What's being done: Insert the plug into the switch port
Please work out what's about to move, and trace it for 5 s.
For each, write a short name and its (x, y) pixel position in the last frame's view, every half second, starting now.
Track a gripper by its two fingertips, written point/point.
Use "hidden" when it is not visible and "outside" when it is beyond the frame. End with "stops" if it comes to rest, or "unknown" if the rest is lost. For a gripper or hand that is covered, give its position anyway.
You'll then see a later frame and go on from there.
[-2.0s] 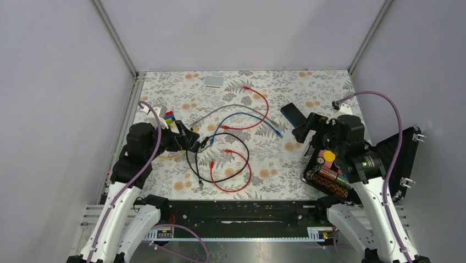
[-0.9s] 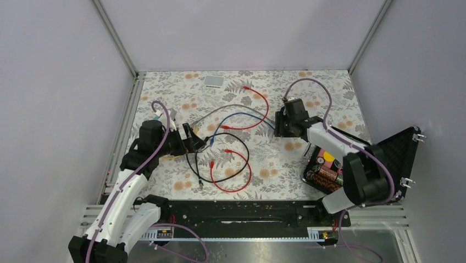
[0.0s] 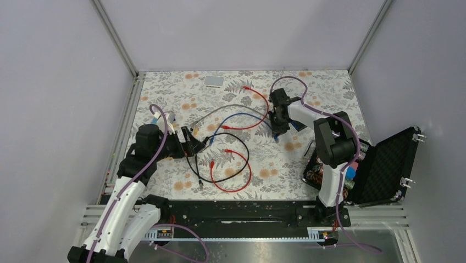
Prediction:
blue ethernet cable: (243, 125) (239, 118) (235, 122) (234, 123) (232, 124) (227, 125) (223, 127) stops
robot's left gripper: (189, 146)/(204, 145) (198, 126)/(213, 132) (227, 112)/(232, 132) (258, 120)/(255, 135) (261, 130)/(259, 136) (258, 130)/(258, 131) (251, 125)/(251, 126) (250, 129)/(250, 129) stops
robot's right gripper: (274, 135)/(277, 135) (268, 131)/(268, 131) (261, 135)/(261, 135) (263, 139)/(263, 139) (263, 138)/(263, 138) (261, 131)/(270, 129) (261, 128)/(267, 118) (260, 131)/(263, 118) (259, 129)/(261, 123) (258, 133)/(261, 123) (258, 133)/(260, 124)

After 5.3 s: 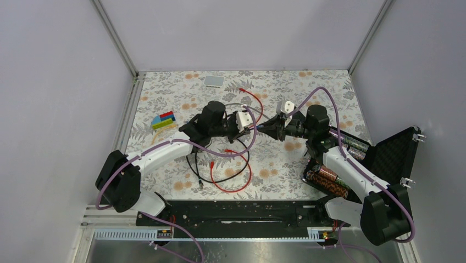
blue ethernet cable: (223, 127) (222, 129) (221, 130) (221, 129) (213, 128) (211, 133) (216, 142) (217, 148) (213, 157) (208, 164) (206, 167)
black network switch: (296, 117) (296, 117) (296, 117) (296, 117) (296, 117) (296, 117) (296, 117) (292, 121) (285, 131) (280, 137) (280, 138)
robot's left gripper: (250, 131)/(250, 132) (251, 128)/(252, 137) (253, 132)/(253, 138) (254, 135)/(254, 136) (251, 125)/(251, 126) (247, 133)/(248, 134) (251, 144)/(252, 145) (254, 149)/(254, 149) (254, 152)/(255, 152) (247, 154)/(248, 154) (245, 154)/(246, 154)
robot's right gripper: (258, 128)/(259, 126) (257, 131)/(257, 129) (256, 133)/(256, 131) (256, 134)/(256, 132) (265, 114)/(278, 102) (285, 105)/(301, 103) (290, 107)/(305, 105) (290, 118)/(299, 116) (286, 135)/(292, 133) (275, 136)/(288, 133) (271, 125)/(287, 125)

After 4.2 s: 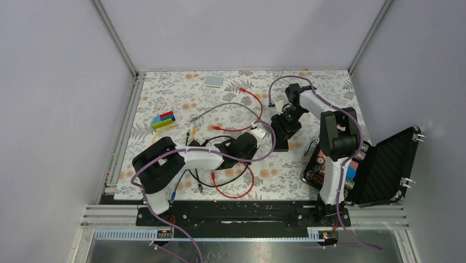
blue ethernet cable: (209, 162) (207, 165) (205, 169) (217, 133) (212, 165) (213, 168) (217, 167) (221, 168) stops
black network switch: (280, 137) (280, 138) (280, 139) (280, 144) (280, 156) stops
coiled black cable: (216, 162) (215, 162) (215, 163) (215, 163) (212, 171) stops
robot's left gripper: (251, 153)/(252, 154) (246, 153)/(247, 154) (242, 152)/(242, 153) (231, 89)/(232, 90) (242, 144)/(242, 145) (244, 154)/(245, 154) (248, 152)/(249, 153) (254, 153)/(254, 154) stops
robot's right gripper: (281, 142)/(288, 138) (271, 124)/(288, 123) (272, 127)/(284, 127) (272, 134)/(284, 132) (270, 146)/(281, 142) (266, 149)/(281, 145) (275, 143)/(286, 144) (273, 145)/(282, 147) stops

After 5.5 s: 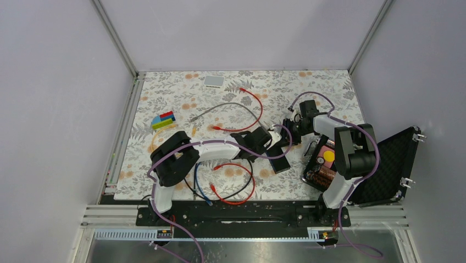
black network switch: (277, 158) (277, 158) (276, 158) (276, 158) (275, 157) (273, 155) (270, 153) (267, 153) (268, 153) stops

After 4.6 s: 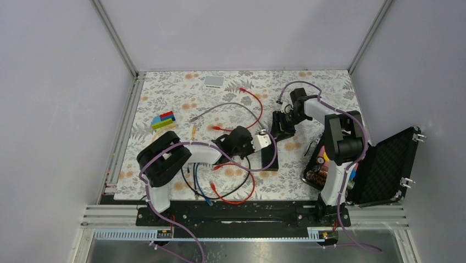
robot's right gripper: (269, 139)/(276, 140) (269, 141)/(275, 142) (267, 141)/(273, 141) (266, 141)/(272, 141) (266, 139)/(271, 140) (266, 138)/(271, 139) (266, 137)/(271, 139) (268, 136)/(271, 138) (270, 136)/(275, 140) (270, 140)/(276, 145) (272, 147)/(277, 150)

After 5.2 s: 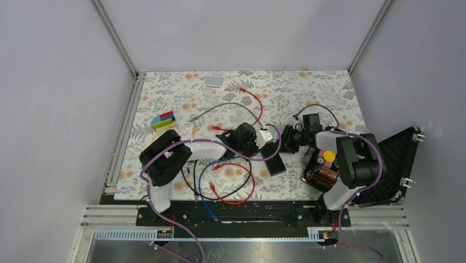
looped red ethernet cable: (233, 184) (233, 184) (233, 184) (233, 184) (233, 184) (233, 184) (233, 184) (234, 179) (238, 164) (240, 155) (238, 155)
robot's left gripper: (255, 153)/(256, 154) (256, 150)/(256, 152) (259, 145)/(262, 152) (228, 125)/(245, 139) (184, 128)/(207, 129) (168, 145)/(191, 141) (173, 146)/(195, 144) (171, 147)/(191, 142) (202, 144)/(212, 146) (219, 133)/(221, 139) (225, 139)/(225, 141)
robot's right gripper: (272, 148)/(276, 150) (271, 146)/(276, 149) (275, 145)/(284, 150) (274, 142)/(280, 143) (246, 170)/(253, 167) (217, 189)/(222, 184) (212, 190)/(217, 185) (219, 187)/(219, 187) (230, 157)/(230, 157) (227, 145)/(227, 145) (223, 144)/(223, 144)

